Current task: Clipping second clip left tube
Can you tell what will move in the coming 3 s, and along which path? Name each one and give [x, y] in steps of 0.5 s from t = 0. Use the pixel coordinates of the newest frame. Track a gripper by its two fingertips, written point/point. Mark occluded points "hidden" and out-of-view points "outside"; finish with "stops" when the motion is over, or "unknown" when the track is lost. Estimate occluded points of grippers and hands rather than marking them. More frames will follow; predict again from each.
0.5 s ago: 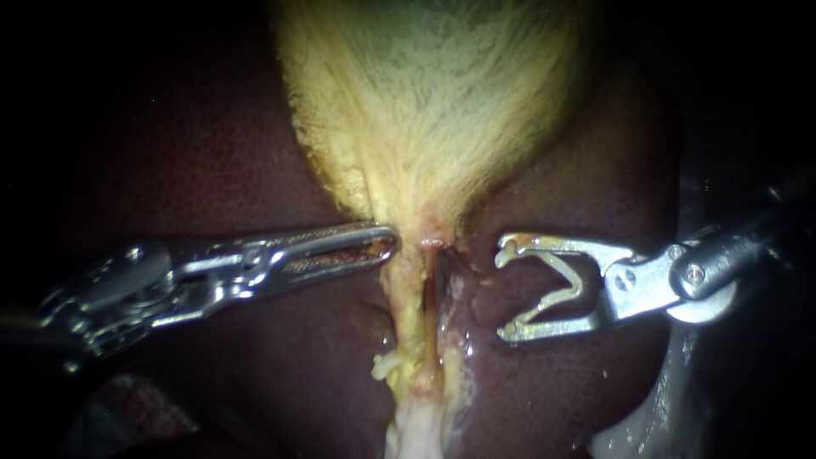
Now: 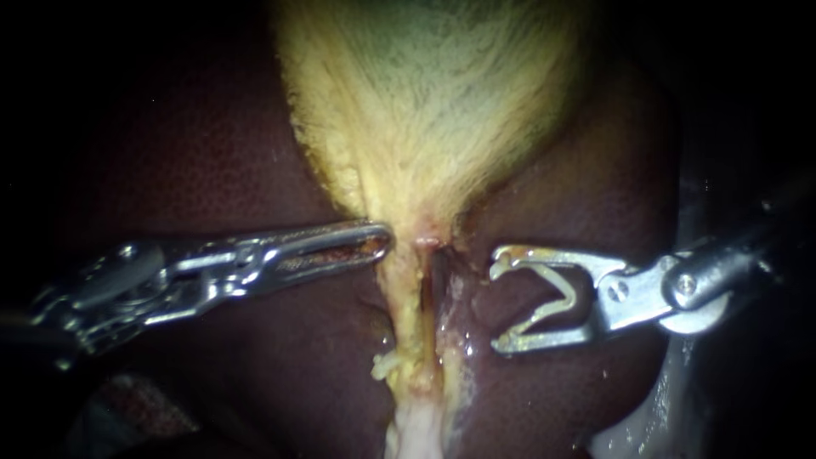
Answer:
white plastic clip: [537, 300] [458, 341] [426, 346] [424, 328] [412, 340] [398, 360] [389, 372]
left gripper: [391, 233]/[390, 245] [349, 232]/[348, 244] [330, 233]/[330, 246] [328, 236]/[328, 249] [332, 238]/[332, 251] [337, 239]/[336, 252] [340, 240]/[339, 252]
right gripper: [493, 255]/[493, 346] [417, 300]/[417, 385] [388, 307]/[386, 387] [392, 289]/[386, 364] [379, 312]/[372, 367] [361, 344]/[355, 377] [351, 363]/[344, 382]

